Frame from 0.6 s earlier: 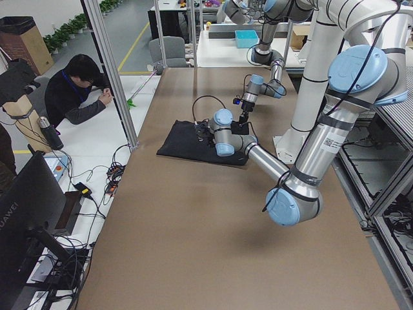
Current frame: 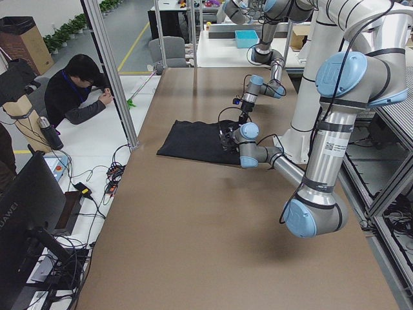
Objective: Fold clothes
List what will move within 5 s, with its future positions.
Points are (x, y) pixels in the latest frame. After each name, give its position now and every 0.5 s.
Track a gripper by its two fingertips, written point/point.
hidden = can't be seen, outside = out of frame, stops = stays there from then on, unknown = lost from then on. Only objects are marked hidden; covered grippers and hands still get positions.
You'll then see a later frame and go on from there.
black garment: (205, 142) (205, 142) (205, 142) (205, 142) (205, 142) (204, 141) (204, 141) (214, 139) (222, 138) (215, 139) (210, 139)
left gripper: (231, 153)/(234, 150) (237, 158)/(239, 155) (243, 163)/(245, 159) (249, 168)/(250, 164) (247, 164)/(249, 163) (246, 160)/(247, 159) (246, 156)/(247, 155) (256, 147)/(258, 146) (262, 140)/(263, 139) (237, 138)/(238, 137) (216, 136)/(218, 135)
right gripper: (239, 127)/(241, 125) (238, 127)/(241, 125) (238, 127)/(240, 125) (238, 127)/(239, 126) (237, 127)/(239, 126) (238, 125)/(239, 124) (239, 123)/(241, 123) (250, 121)/(251, 121) (256, 118)/(258, 118) (237, 116)/(239, 116) (221, 115)/(222, 115)

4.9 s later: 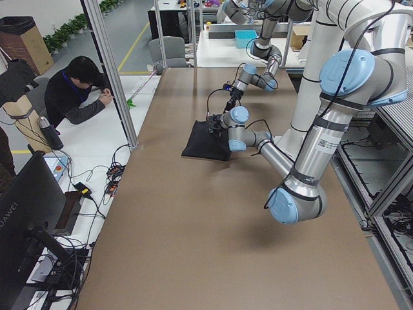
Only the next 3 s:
left gripper: (218, 136)/(219, 135) (211, 137)/(213, 136) (205, 138)/(206, 137) (190, 143)/(193, 143) (172, 153)/(178, 154) (160, 169)/(166, 170) (154, 201)/(162, 202)
right gripper: (223, 114)/(224, 114) (216, 115)/(218, 115) (210, 116)/(211, 116) (207, 117)/(210, 116) (207, 117)/(210, 114) (203, 109)/(206, 106) (201, 90)/(204, 86)

